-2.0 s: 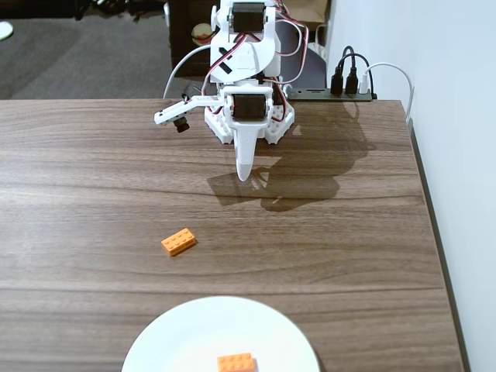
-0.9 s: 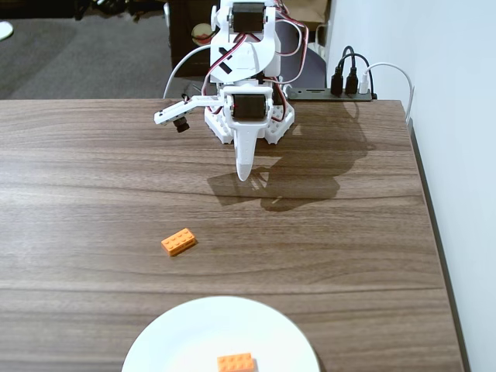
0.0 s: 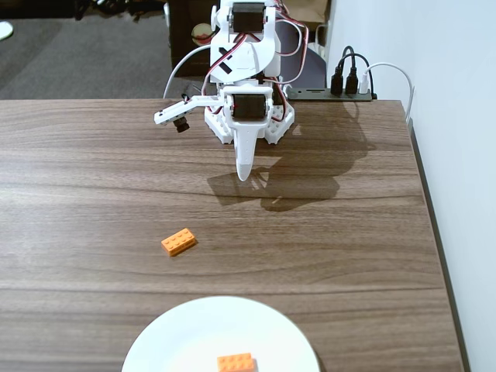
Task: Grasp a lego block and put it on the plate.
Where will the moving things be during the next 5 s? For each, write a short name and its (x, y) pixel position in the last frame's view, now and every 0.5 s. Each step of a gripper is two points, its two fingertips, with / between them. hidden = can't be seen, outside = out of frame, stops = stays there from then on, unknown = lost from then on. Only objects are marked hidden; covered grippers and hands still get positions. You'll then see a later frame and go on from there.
gripper: (243, 180)/(243, 180) (243, 180)/(243, 180) (241, 183)/(241, 183) (233, 174)/(233, 174) (218, 167)/(218, 167) (190, 161)/(190, 161) (161, 162)/(161, 162) (131, 168)/(131, 169) (135, 188)/(135, 189) (155, 210)/(155, 210) (160, 215)/(181, 241)

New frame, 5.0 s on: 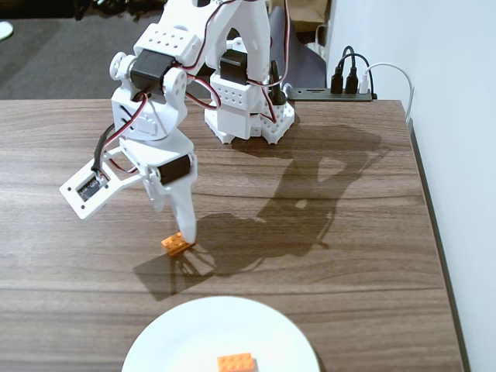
orange lego block: (178, 242) (178, 242) (178, 242) (177, 240) (174, 238) (171, 236) (162, 238) (153, 241) (163, 261) (174, 281) (196, 303)
gripper: (160, 215)/(181, 241) (163, 216)/(196, 244) (158, 232)/(191, 259) (160, 238)/(187, 260) (161, 238)/(170, 246) (162, 238)/(168, 243) (158, 238)/(165, 243) (145, 247)/(153, 251) (129, 263)/(139, 267) (159, 287)/(169, 289) (188, 311)/(199, 314)

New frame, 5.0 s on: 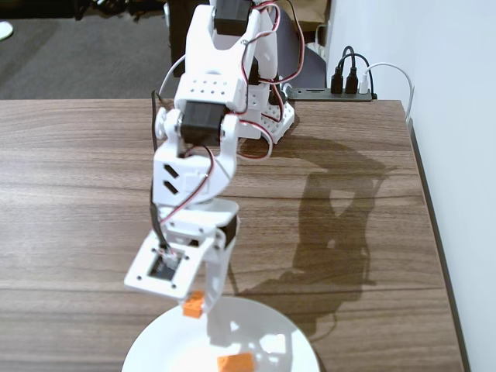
orange lego block: (196, 303) (204, 310) (207, 314) (211, 334) (212, 339) stops
gripper: (188, 311)/(199, 314) (198, 319)/(209, 322) (199, 322)/(210, 325) (200, 324)/(225, 330) (201, 320)/(229, 327) (205, 286)/(207, 287) (213, 243)/(214, 243) (229, 215)/(229, 216) (235, 198)/(235, 198) (238, 187)/(238, 187) (234, 180)/(234, 180)

